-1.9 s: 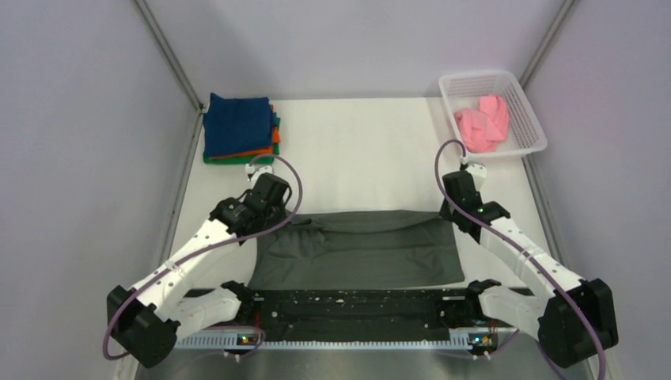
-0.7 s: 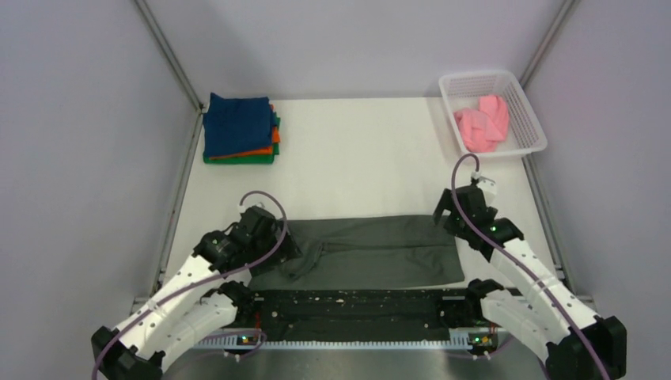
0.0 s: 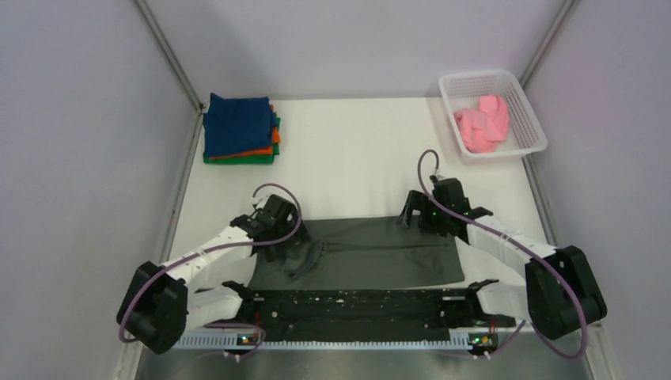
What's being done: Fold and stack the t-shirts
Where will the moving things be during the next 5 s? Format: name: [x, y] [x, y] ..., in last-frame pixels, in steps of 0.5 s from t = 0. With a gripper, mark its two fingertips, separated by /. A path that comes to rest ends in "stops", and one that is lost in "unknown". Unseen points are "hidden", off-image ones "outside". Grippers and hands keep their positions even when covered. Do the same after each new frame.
dark grey t-shirt: [358, 253] [362, 228] [365, 209] [367, 195] [367, 195] [367, 195] [367, 195] [367, 195] [367, 195] [365, 176] [365, 168]
robot's left gripper: [284, 254]/[308, 239] [310, 186]/[329, 168] [356, 140]/[369, 121] [367, 130]/[379, 110] [353, 122]/[374, 107] [324, 224]/[351, 218] [335, 272]/[353, 268] [347, 273]/[347, 273] [346, 273]/[346, 273] [349, 215]/[349, 215] [348, 179]/[348, 179]
robot's right gripper: [396, 222]/[421, 228] [393, 229]/[417, 234] [367, 256]/[389, 258] [364, 256]/[389, 256] [375, 243]/[401, 244] [389, 252]/[416, 254] [395, 253]/[420, 255] [398, 266]/[412, 266] [400, 268]/[400, 268] [395, 215]/[395, 215] [394, 175]/[395, 175]

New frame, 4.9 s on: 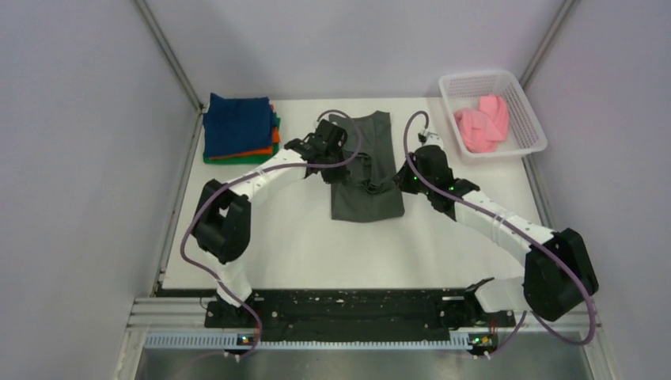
dark grey t-shirt: [365, 168] [365, 165] [365, 165] [365, 165] [365, 165] [368, 179] [372, 209] [371, 219] [369, 208] [370, 202] [370, 199]
robot's left gripper: [349, 180]/[349, 180] [342, 170]/[342, 170] [326, 169]/[350, 159] [319, 212]/[341, 202] [335, 213]/[337, 212] [339, 215]/[339, 215] [340, 273]/[340, 273] [341, 244]/[341, 244] [329, 197]/[329, 197] [333, 173]/[333, 173] [331, 172]/[346, 166]
robot's right gripper: [394, 178]/[395, 178] [390, 165]/[390, 165] [383, 153]/[408, 160] [387, 196]/[410, 202] [391, 204]/[406, 209] [398, 216]/[398, 216] [404, 260]/[404, 260] [402, 238]/[402, 238] [406, 199]/[406, 199] [407, 181]/[407, 181] [396, 169]/[407, 175]

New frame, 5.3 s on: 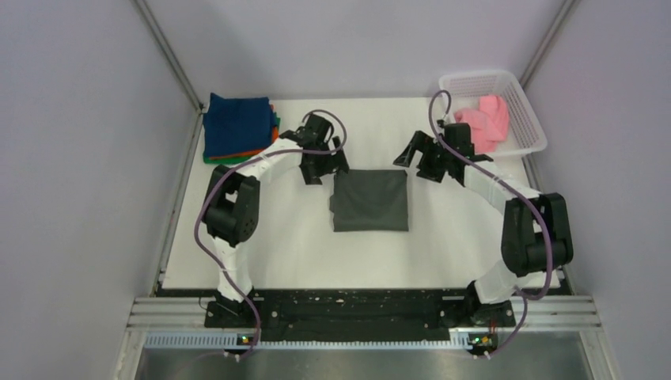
dark grey t-shirt: [370, 200] [370, 200] [336, 172] [302, 143] [273, 118] [259, 110] [244, 110] [242, 118] [245, 124] stops
robot's left gripper: [323, 184]/[348, 173] [334, 206]/[353, 198] [338, 192]/[338, 192] [297, 138]/[297, 138] [266, 102]/[266, 102] [244, 100]/[244, 100] [217, 104]/[217, 103] [202, 103]/[221, 98] [214, 121]/[239, 109] [217, 135]/[238, 122] [206, 134]/[226, 124]
robot's right gripper: [395, 162]/[416, 173] [410, 182]/[435, 192] [427, 190]/[455, 199] [431, 193]/[460, 202] [432, 194]/[461, 203] [434, 194]/[463, 203] [434, 196]/[463, 205] stops

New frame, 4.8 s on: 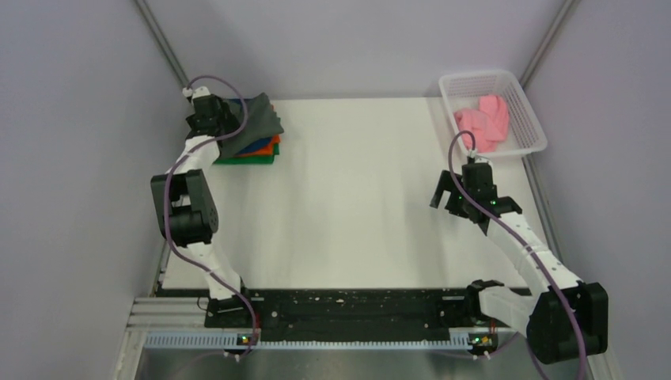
dark grey t-shirt: [245, 124] [244, 124] [244, 123] [240, 117] [237, 112] [237, 116] stops
robot's left gripper: [212, 136]/[233, 126] [209, 133]/[227, 123] [217, 127]/[225, 123] [222, 117]/[222, 117] [215, 107]/[216, 107] [200, 123]/[222, 113] [213, 106]/[239, 94] [247, 121]/[270, 111] [249, 122]/[272, 113] [264, 127]/[286, 122] [268, 138]/[289, 135]

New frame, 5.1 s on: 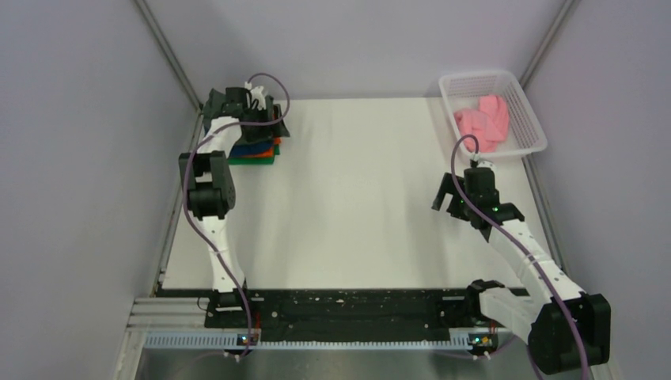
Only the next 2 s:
robot's left gripper: [267, 137]/[288, 135] [218, 93]/[243, 87] [220, 94]/[242, 88] [215, 112]/[235, 103] [212, 107]/[231, 94]

